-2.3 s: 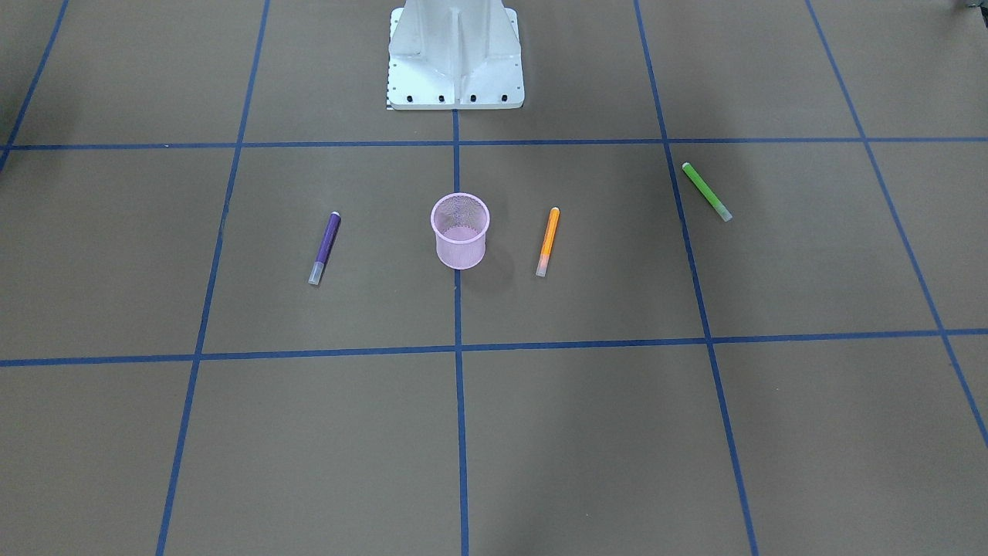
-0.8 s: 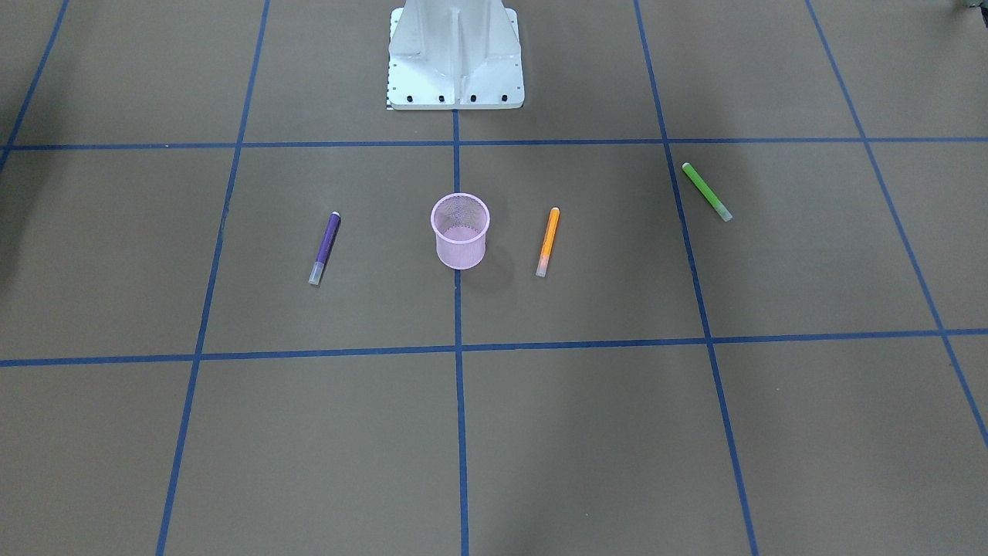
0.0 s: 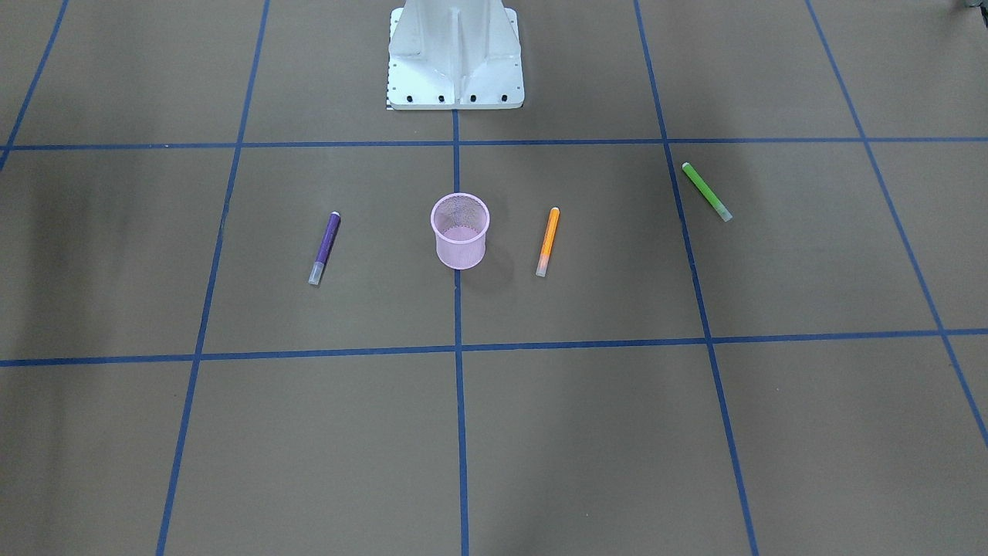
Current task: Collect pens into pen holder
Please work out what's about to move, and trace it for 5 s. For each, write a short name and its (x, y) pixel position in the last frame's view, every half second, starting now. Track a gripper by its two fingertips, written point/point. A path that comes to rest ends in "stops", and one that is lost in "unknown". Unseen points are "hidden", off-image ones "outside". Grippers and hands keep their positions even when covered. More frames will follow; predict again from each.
yellow pen: hidden hidden (347, 226) (424, 209) (461, 208) (458, 221) (456, 232) stops
robot's left gripper: outside outside/(981, 166) outside/(977, 168) outside/(974, 171) outside/(973, 172) outside/(973, 173) outside/(973, 174) outside/(940, 175) (906, 190)/(856, 179) (822, 194)/(776, 195) (761, 186)/(720, 195)
robot's right gripper: outside (205, 260)/(192, 271) (386, 221)/(377, 231) (465, 199)/(456, 208) (487, 193)/(479, 201) (489, 189)/(481, 198) (500, 176)/(469, 208) (465, 224)/(414, 263) (318, 309)/(252, 333) (105, 347)/(22, 364) outside

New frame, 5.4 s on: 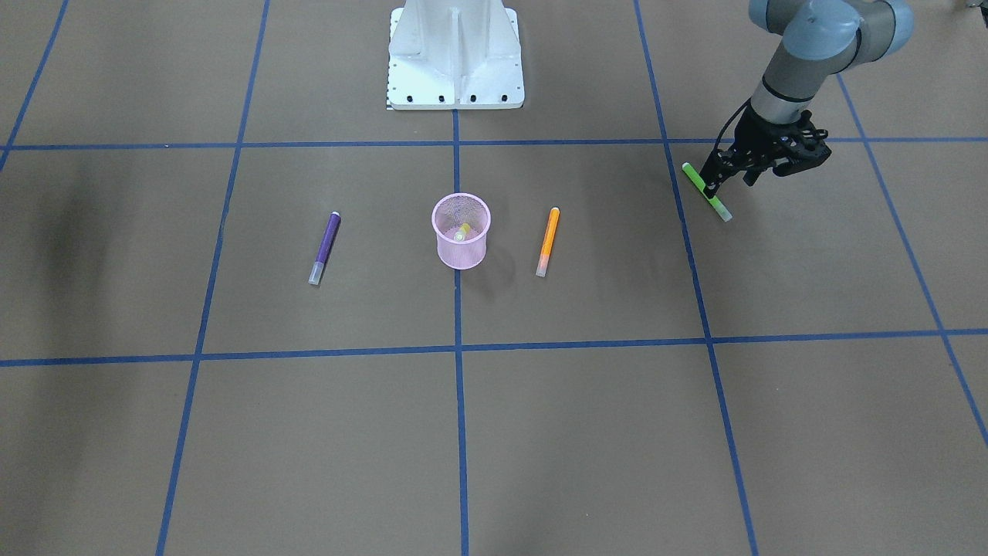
green pen: (707, 191) (707, 191) (705, 190) (702, 189) (673, 192) (591, 204) (509, 216) (447, 225) (452, 224) (457, 223) (462, 223)
robot's left gripper: (746, 185)/(708, 196) (729, 192)/(702, 200) (714, 195)/(702, 198) (710, 194)/(702, 196) (691, 206)/(682, 206) (559, 206)/(548, 201) (453, 203)/(443, 195) (447, 235)/(439, 226) (451, 230)/(443, 221) (456, 224)/(449, 216) (463, 225)/(445, 203)

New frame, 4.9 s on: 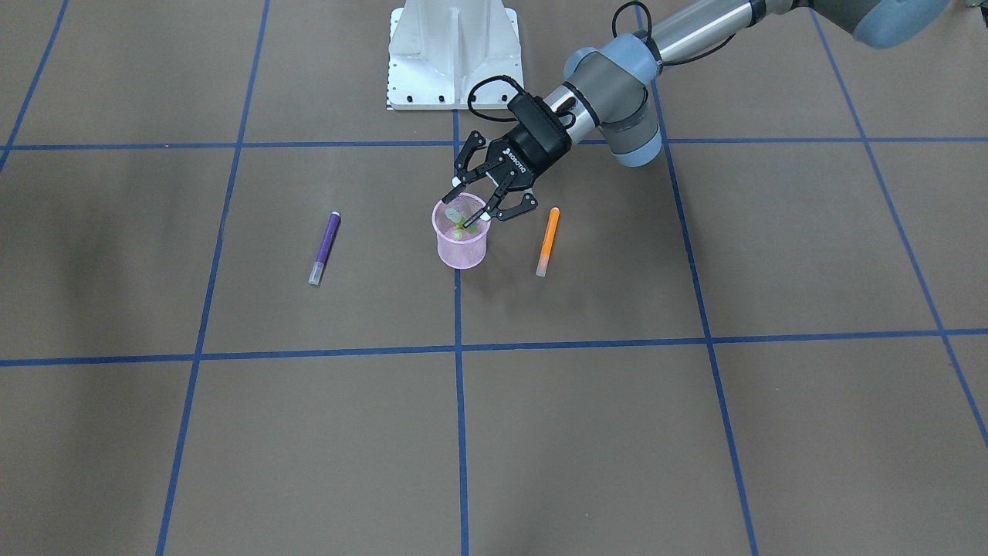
robot's left gripper: (459, 222)/(448, 209) (473, 224)/(436, 177) (502, 256)/(461, 213) (584, 260)/(535, 233) (594, 245)/(542, 231) (570, 240)/(530, 229) (560, 244)/(535, 237) (552, 251)/(531, 246) (554, 252)/(534, 247) stops

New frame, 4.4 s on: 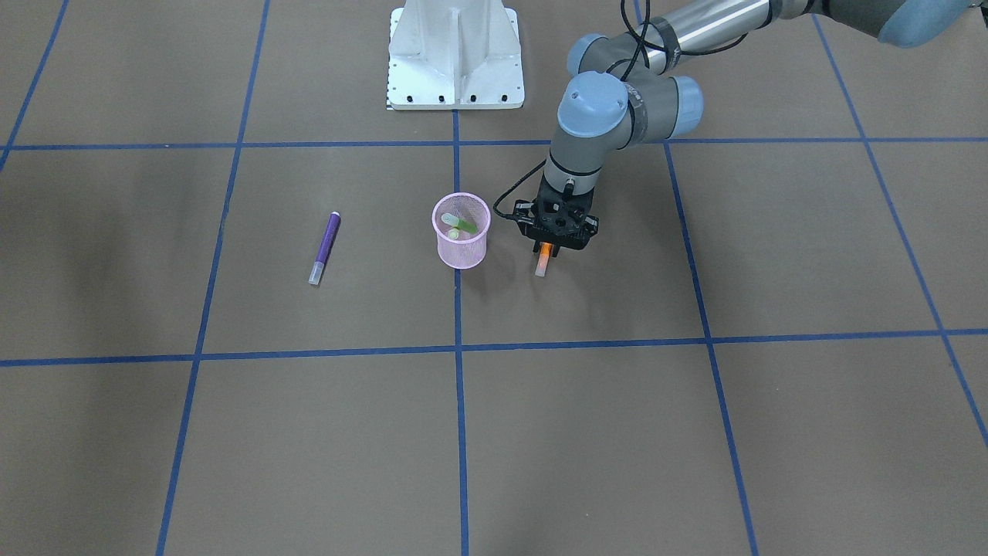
orange pen: (548, 242) (546, 241) (539, 235) (510, 216) (460, 189) (461, 199) (464, 227) stops
robot's left gripper: (554, 253)/(537, 249) (550, 253)/(541, 250) (536, 239)/(526, 235) (493, 205)/(483, 198) (456, 201)/(448, 193) (459, 213)/(451, 205) (461, 213)/(444, 194) (481, 214)/(439, 170) (517, 226)/(470, 191) (603, 223)/(547, 197) (661, 211)/(600, 188)
robot's right gripper: outside outside outside outside outside outside outside outside (26, 299)/outside (127, 279)/(55, 287) (265, 266)/(203, 265)

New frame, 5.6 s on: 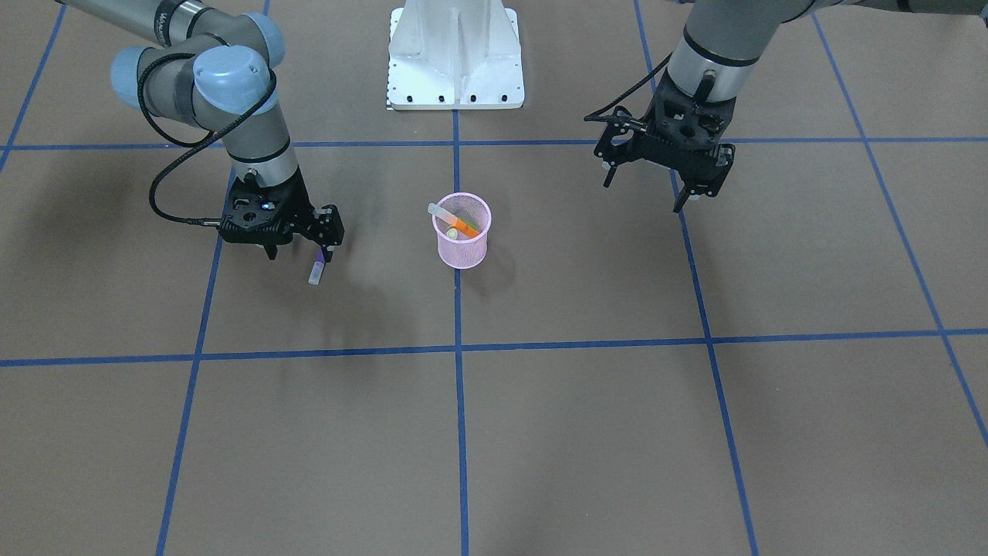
purple pen: (324, 249) (324, 249) (325, 249) (327, 252) (328, 254) (359, 246) (397, 234) (435, 222) (451, 214) (456, 209) (461, 203)
robot's left gripper: (674, 208)/(611, 184) (678, 213)/(614, 190) (678, 214)/(614, 191) (678, 214)/(614, 192) (678, 215)/(614, 193) (691, 220)/(628, 197) (752, 227)/(687, 209) (774, 228)/(709, 213) stops
robot's right gripper: (329, 260)/(277, 258) (335, 262)/(302, 260) (335, 261)/(311, 259) (335, 259)/(317, 258) (335, 260)/(325, 260) (349, 262)/(338, 262) (393, 246)/(380, 248) (449, 229)/(437, 231) (467, 224)/(456, 226) (473, 212)/(462, 215) (472, 216)/(461, 218)

